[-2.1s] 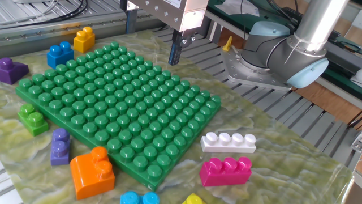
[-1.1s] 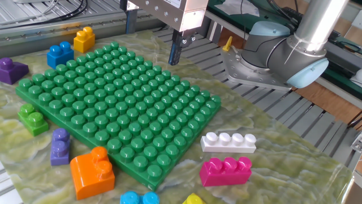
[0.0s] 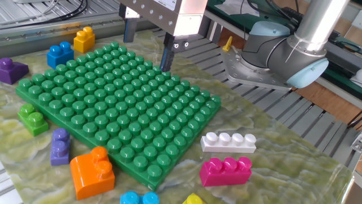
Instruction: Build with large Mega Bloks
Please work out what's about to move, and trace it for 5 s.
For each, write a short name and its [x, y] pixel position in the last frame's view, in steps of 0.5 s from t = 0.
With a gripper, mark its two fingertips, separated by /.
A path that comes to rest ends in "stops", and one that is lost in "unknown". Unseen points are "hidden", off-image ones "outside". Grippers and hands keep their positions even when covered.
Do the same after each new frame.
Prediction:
robot gripper: [128, 41]/[164, 71] [131, 44]/[160, 69] [135, 49]/[155, 65] [140, 54]/[149, 61] [140, 56]/[146, 60] [140, 57]/[146, 61] [145, 56]/[151, 59] [153, 53]/[159, 56] stops

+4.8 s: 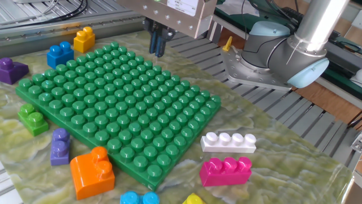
robot gripper: [153, 53]/[159, 57] [158, 54]/[165, 57] [158, 53]/[164, 56] [154, 52]/[161, 56] [149, 61]/[156, 64] [143, 78]/[150, 81] [137, 106]/[145, 110] [136, 121]/[144, 125] [133, 134]/[143, 137] [123, 163]/[139, 165] [113, 192]/[134, 193]

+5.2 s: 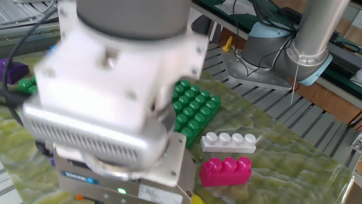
robot gripper: [109, 203]/[132, 203] [114, 203]/[154, 203] [117, 203]/[166, 203] [114, 203]/[166, 203] [114, 203]/[166, 203] [114, 203]/[165, 203] [114, 203]/[164, 203] [114, 203]/[163, 203] [117, 203]/[161, 203] [119, 203]/[160, 203] [120, 203]/[162, 203]

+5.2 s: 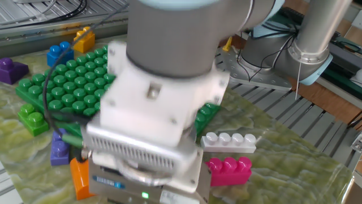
light blue 2x2 block: hidden [141, 188] [135, 150] [123, 129] [114, 118] [111, 112] [117, 113] [123, 111] [128, 110] [130, 111] [133, 114]
robot gripper: [120, 203]/[163, 203] [120, 181]/[164, 194] [116, 143]/[156, 158] [105, 121]/[142, 137] [98, 111]/[133, 128] [96, 105]/[130, 123] [102, 107]/[135, 124] [109, 104]/[140, 121] [114, 104]/[144, 121] [117, 105]/[146, 122] [119, 107]/[148, 124]

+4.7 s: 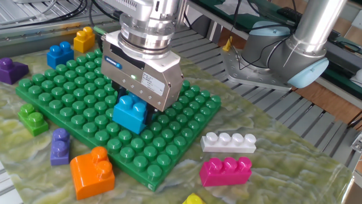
robot gripper: [118, 107]/[148, 124] [120, 107]/[149, 124] [120, 105]/[149, 122] [119, 106]/[148, 123] [119, 106]/[147, 123] [118, 107]/[147, 124] [119, 108]/[147, 124] [120, 107]/[149, 123] [122, 107]/[151, 122] [121, 107]/[152, 121] [119, 105]/[157, 123]

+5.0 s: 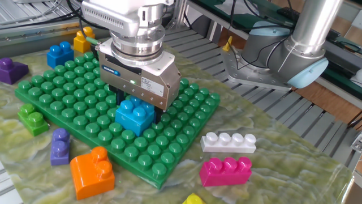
robot gripper: [119, 105]/[157, 123] [119, 103]/[157, 120] [122, 89]/[155, 107] [121, 92]/[148, 106] [128, 99]/[141, 105] [131, 102]/[140, 107] [129, 101]/[144, 109] [127, 102]/[140, 110] [126, 103]/[138, 110] stops

